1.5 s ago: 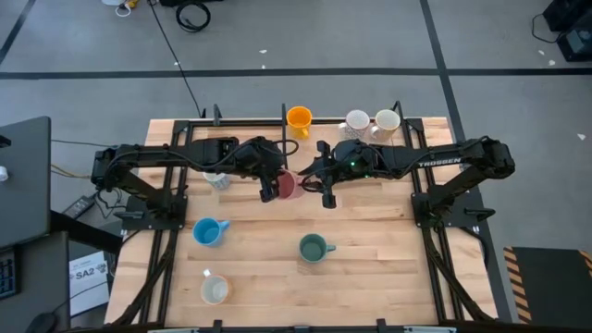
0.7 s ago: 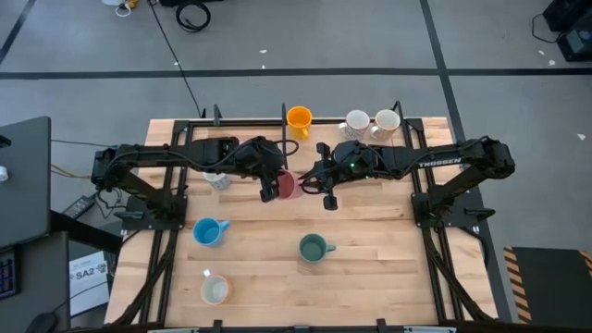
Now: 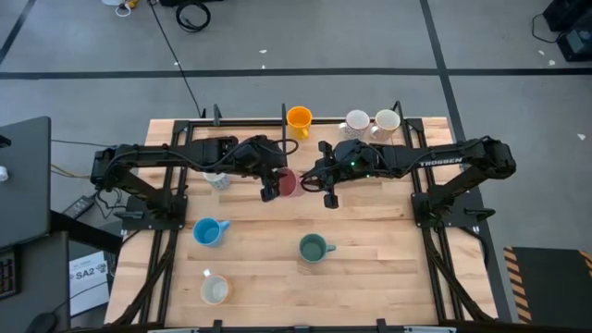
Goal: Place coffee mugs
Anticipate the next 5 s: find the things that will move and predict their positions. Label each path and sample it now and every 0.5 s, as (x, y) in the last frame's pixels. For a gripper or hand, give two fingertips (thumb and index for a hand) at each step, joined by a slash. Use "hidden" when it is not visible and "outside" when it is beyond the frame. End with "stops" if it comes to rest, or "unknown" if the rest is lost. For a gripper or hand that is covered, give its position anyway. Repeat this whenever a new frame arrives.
pink mug: (290, 183) (308, 170) (326, 156) (331, 142) (327, 143) (325, 141) stops
robot's right gripper: (301, 181)/(301, 178) (323, 170)/(323, 166) (344, 157)/(345, 154) (341, 147)/(344, 144) (336, 152)/(339, 149) (333, 150)/(335, 149) (332, 147)/(336, 145) (333, 145)/(337, 143) (331, 147)/(337, 143) (326, 148)/(335, 141) (324, 146)/(333, 138)

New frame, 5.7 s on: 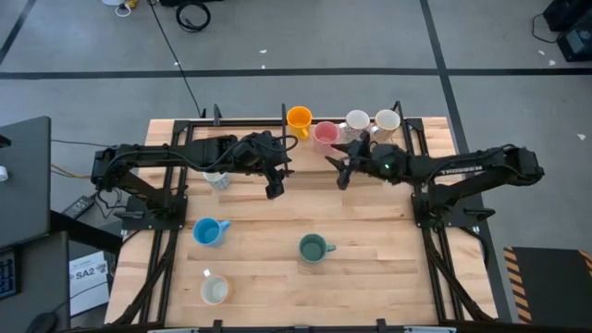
pink mug: (327, 137) (327, 137) (325, 131) (325, 125) stops
robot's left gripper: (291, 160)/(293, 171) (291, 161)/(293, 171) (291, 161)/(293, 171) (291, 161)/(293, 171) (290, 161)/(293, 171) (289, 161)/(292, 171) (265, 156)/(268, 166) (232, 145)/(235, 154) (222, 160)/(221, 169) stops
robot's right gripper: (325, 156)/(331, 145) (321, 161)/(324, 150) (320, 151)/(325, 141) (321, 140)/(326, 131) (318, 144)/(323, 134) (317, 146)/(321, 135) (321, 156)/(324, 144) (318, 168)/(320, 156) stops

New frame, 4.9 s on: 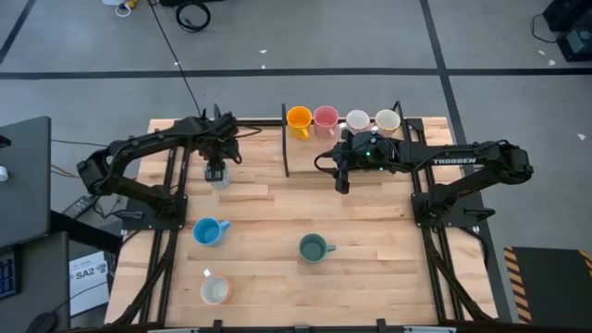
white mug with blue pattern: (217, 175) (230, 183) (243, 190) (262, 197) (288, 204) (294, 204) (292, 201) (292, 199) stops
robot's left gripper: (223, 159)/(223, 167) (225, 167)/(225, 168) (235, 180)/(236, 181) (256, 193)/(257, 193) (283, 201)/(285, 201) (280, 199)/(282, 199) (280, 195)/(282, 195) (282, 194)/(286, 194) (284, 193)/(291, 193) (281, 185)/(287, 188) (272, 175)/(276, 182)
robot's right gripper: (318, 169)/(320, 157) (319, 169)/(320, 157) (319, 169)/(320, 157) (318, 169)/(320, 157) (317, 168)/(320, 157) (317, 168)/(320, 157) (317, 168)/(320, 157) (317, 168)/(320, 157) (317, 168)/(320, 157) (318, 173)/(319, 161) (315, 192)/(313, 179)

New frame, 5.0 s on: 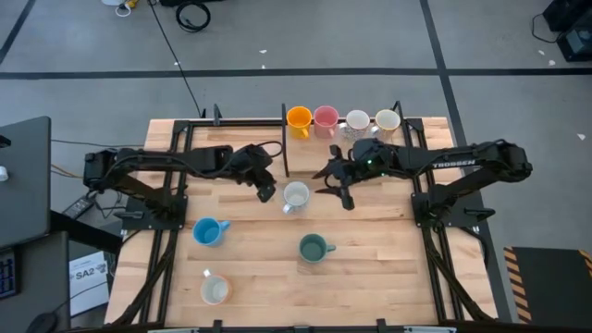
white mug with blue pattern: (296, 197) (296, 197) (297, 197) (299, 196) (301, 194) (329, 179) (358, 164) (376, 154) (379, 150) (381, 147) (383, 144)
robot's right gripper: (315, 192)/(313, 179) (305, 207)/(301, 195) (304, 212)/(300, 201) (303, 207)/(301, 200) (303, 205)/(302, 203) (321, 199)/(320, 198) (360, 174)/(360, 172) (376, 163)/(376, 162) (379, 159)/(379, 157) stops

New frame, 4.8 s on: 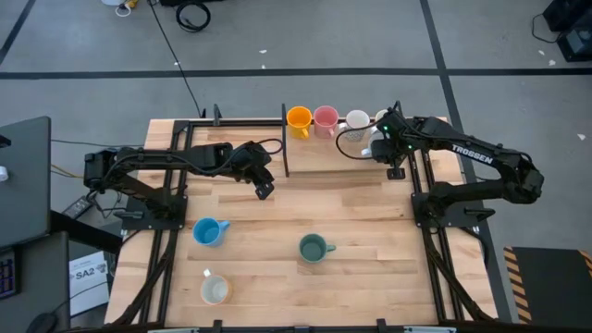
orange shop vacuum: hidden hidden (15, 72) (76, 68) (148, 66) (225, 62) (291, 59) (353, 62) (417, 77) (480, 96) (539, 109)
coiled black cable: (193, 17) (193, 17) (193, 17) (193, 17) (193, 17) hidden (197, 12) (182, 18) (178, 20) (188, 18) (196, 15)
hand on the left: outside outside outside outside (132, 21)/(122, 28) (221, 17)/(211, 25) (299, 15)/(288, 22) (372, 20)/(361, 27) (446, 36)/(434, 42) (524, 57)/(512, 62) (585, 61)/(579, 66)
robot's left gripper: (269, 173)/(274, 179) (269, 173)/(274, 179) (269, 173)/(274, 179) (269, 173)/(274, 179) (269, 173)/(274, 179) (269, 173)/(274, 179) (269, 173)/(274, 179) (269, 173)/(274, 179) (249, 186)/(252, 192) (207, 199)/(212, 206) (202, 209)/(206, 217)
robot's right gripper: (379, 159)/(379, 157) (380, 159)/(379, 154) (381, 158)/(381, 152) (384, 155)/(384, 148) (382, 156)/(381, 150) (385, 152)/(384, 146) (383, 156)/(382, 150) (355, 165)/(354, 158) (342, 180)/(341, 173) (337, 184)/(335, 177) (337, 185)/(334, 178)

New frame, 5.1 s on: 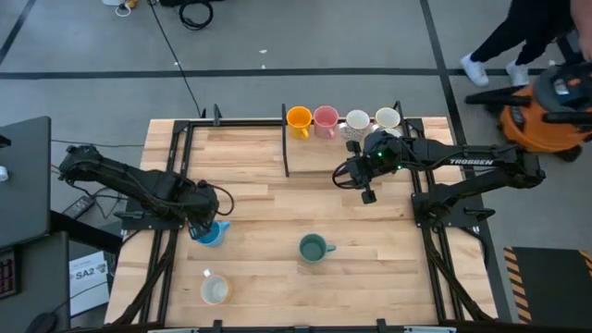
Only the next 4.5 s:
blue mug: (210, 232) (210, 232) (212, 233) (238, 223) (263, 212) (276, 207) (279, 204) (283, 202) stops
orange shop vacuum: (549, 111) (568, 116) stops
hand on the left: (590, 57)/(588, 61) outside (573, 44)/(575, 52) (477, 51)/(480, 58) (381, 57)/(384, 65) (296, 55)/(297, 62) (218, 47)/(216, 52) (155, 41)/(151, 44) outside outside
robot's left gripper: (199, 210)/(203, 219) (200, 219)/(203, 227) (206, 221)/(208, 225) (234, 214)/(234, 216) (265, 199)/(265, 201) (284, 191)/(284, 193) (282, 191)/(281, 193) (285, 187)/(285, 191) (292, 182)/(292, 190) (283, 171)/(282, 181)

